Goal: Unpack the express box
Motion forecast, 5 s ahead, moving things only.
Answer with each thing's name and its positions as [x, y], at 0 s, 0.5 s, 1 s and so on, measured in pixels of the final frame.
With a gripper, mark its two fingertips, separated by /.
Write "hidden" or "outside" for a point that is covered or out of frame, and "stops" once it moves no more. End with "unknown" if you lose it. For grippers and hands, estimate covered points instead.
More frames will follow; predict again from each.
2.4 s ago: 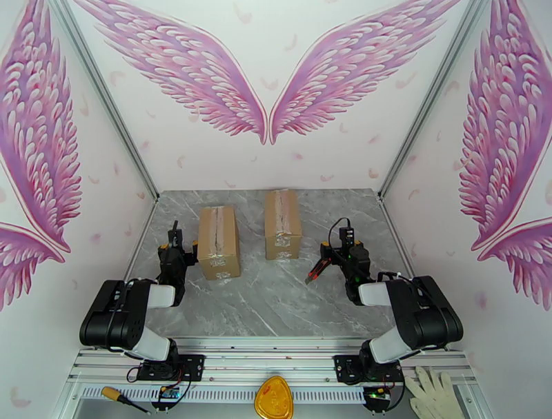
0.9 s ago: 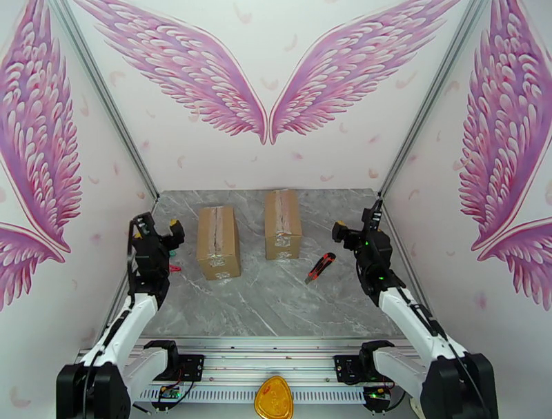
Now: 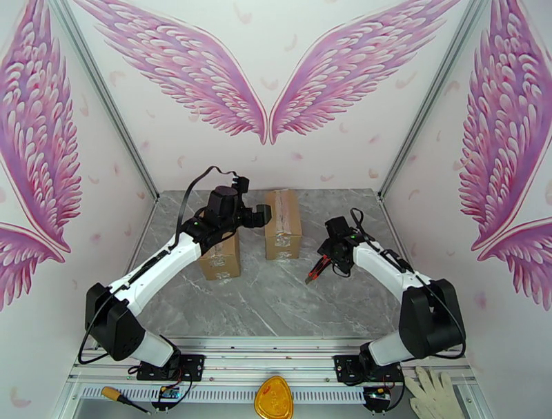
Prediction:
red and black utility knife: [320, 267] [320, 267] [320, 267] [322, 266] [332, 251] [332, 247] [330, 241] [329, 233] [328, 222] stops
left gripper: [270, 219]/[270, 211] [269, 221]/[269, 213] [269, 222]/[269, 215] [270, 226]/[270, 217] [295, 244]/[296, 230] [314, 256]/[316, 242] [320, 254]/[321, 240] [323, 250]/[324, 237] [323, 237]/[323, 229] [323, 234]/[323, 229] [321, 241]/[323, 228]
right gripper: [319, 254]/[340, 266] [313, 259]/[331, 271] [316, 261]/[327, 269] [319, 261]/[326, 266] [329, 248]/[336, 253] [329, 243]/[336, 248] [326, 238]/[333, 242] [325, 229]/[331, 233] [322, 220]/[328, 221] [318, 214]/[326, 211] [316, 215]/[323, 213]

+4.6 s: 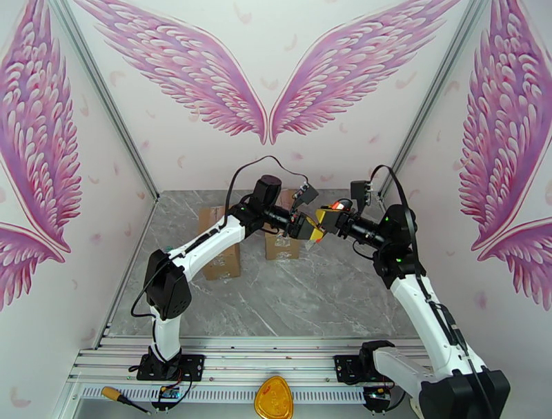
red and black utility knife: [328, 222] [330, 221] [335, 215] [330, 223] [324, 231] [328, 231] [326, 208] [291, 205] [281, 206] stops
taped cardboard box: [283, 224] [283, 224] [284, 225] [289, 231] [294, 237] [296, 245] [296, 248] [294, 249] stops
left gripper: [323, 235]/[323, 230] [314, 235]/[315, 223] [286, 217]/[286, 207] [291, 232]/[291, 223] [296, 247]/[296, 239] [297, 255]/[297, 247] [281, 229]/[281, 223] [277, 223]/[277, 218] stops
right gripper: [317, 213]/[326, 209] [319, 214]/[326, 213] [331, 214]/[337, 214] [325, 221]/[332, 221] [320, 228]/[326, 228] [324, 228]/[331, 228] [322, 205]/[329, 204] [286, 200]/[292, 199] [275, 199]/[281, 198] [276, 196]/[282, 195] [277, 195]/[283, 194]

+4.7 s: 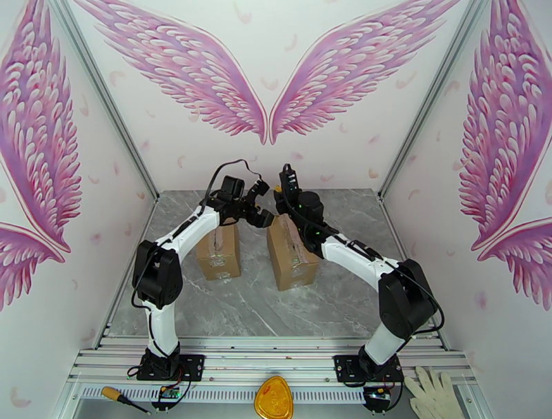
red and black utility knife: [282, 203] [282, 203] [283, 203] [285, 208] [287, 213] [292, 217] [293, 218] [290, 217] [292, 222] [296, 227] [300, 233]
taped cardboard box: [292, 251] [295, 253] [297, 255] [299, 259] [299, 259] [300, 262] [300, 265] [299, 265] [300, 265] [301, 266] [303, 268]
left gripper: [274, 222]/[275, 218] [276, 226]/[276, 222] [278, 230]/[278, 226] [280, 233]/[280, 228] [281, 232]/[281, 228] [283, 233]/[283, 229] [285, 231]/[286, 226] [285, 233]/[286, 228] stops
right gripper: [277, 195]/[283, 194] [277, 195]/[283, 194] [278, 196]/[284, 195] [279, 202]/[285, 201] [281, 206]/[287, 205] [286, 210]/[292, 209] [287, 211]/[293, 211] [284, 211]/[290, 210] [286, 215]/[292, 214] [290, 220]/[296, 219] [293, 225]/[299, 224]

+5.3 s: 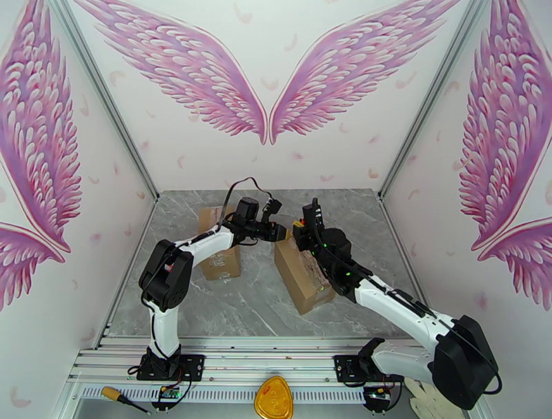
red and black utility knife: [303, 236] [305, 233] [298, 227] [293, 228] [293, 230] [295, 232] [296, 234] [291, 231] [291, 230] [298, 235] [308, 243]
taped cardboard box: [304, 272] [305, 271] [307, 265] [300, 258] [299, 257] [299, 256] [298, 255] [298, 255] [301, 254] [303, 254] [307, 258]
left gripper: [291, 235]/[291, 230] [292, 232]/[292, 228] [285, 229]/[285, 225] [278, 228]/[278, 223] [278, 227]/[278, 223] [277, 227]/[277, 223] [277, 227]/[277, 223] [278, 227]/[278, 222] [278, 227]/[278, 222] [279, 227]/[279, 222] [273, 226]/[273, 221]
right gripper: [296, 228]/[302, 227] [299, 225]/[305, 224] [292, 220]/[298, 218] [287, 222]/[292, 220] [286, 224]/[291, 221] [287, 226]/[292, 223] [288, 228]/[293, 225] [283, 226]/[288, 223] [283, 226]/[288, 222] [290, 231]/[295, 227] [299, 238]/[304, 235]

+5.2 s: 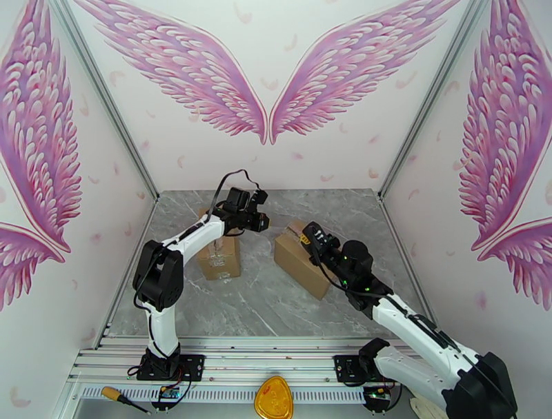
red and black utility knife: [311, 246] [310, 244] [309, 243] [308, 242] [307, 242] [307, 241] [306, 241] [315, 249] [322, 255] [335, 258] [341, 257]
taped cardboard box: [309, 259] [306, 258] [303, 257] [300, 256] [300, 256] [299, 255] [299, 255] [300, 256] [302, 258] [301, 255] [295, 252]
left gripper: [270, 225]/[270, 221] [276, 227]/[276, 223] [282, 229]/[282, 225] [286, 231]/[287, 227] [286, 231]/[287, 226] [285, 230]/[286, 226] [285, 230]/[286, 226] [286, 230]/[287, 226] [288, 231]/[289, 227] [286, 229]/[287, 225] [278, 229]/[278, 224]
right gripper: [303, 241]/[308, 238] [301, 240]/[307, 236] [300, 238]/[305, 235] [299, 237]/[304, 234] [299, 237]/[304, 233] [298, 236]/[303, 233] [298, 236]/[303, 233] [306, 243]/[311, 240] [312, 249]/[317, 246] [326, 252]/[331, 248] [333, 251]/[339, 248]

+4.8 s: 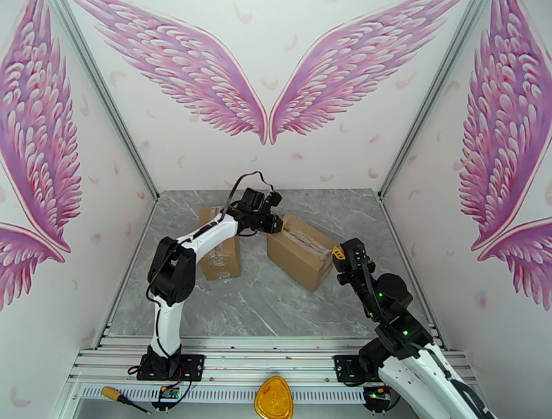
red and black utility knife: [342, 260] [338, 253] [337, 243] [344, 236] [344, 235] [343, 238] [343, 243] [343, 246] [343, 245] stops
taped cardboard box: [301, 253] [286, 250] [286, 250] [286, 250] [287, 250] [289, 250] stops
left gripper: [285, 228]/[285, 223] [267, 231]/[267, 226] [267, 232]/[272, 223] [293, 264]/[297, 231] [300, 273]/[305, 236] [301, 273]/[307, 237] [301, 272]/[307, 238] [302, 271]/[308, 238] [303, 271]/[309, 238] [303, 270]/[307, 237] [302, 269]/[304, 235]
right gripper: [334, 253]/[339, 250] [332, 247]/[338, 245] [336, 236]/[342, 235] [342, 232]/[345, 235] [343, 231]/[346, 235] [343, 234]/[346, 238] [343, 238]/[347, 242] [343, 240]/[347, 244] [343, 239]/[347, 244] [342, 238]/[345, 242] [340, 236]/[343, 241]

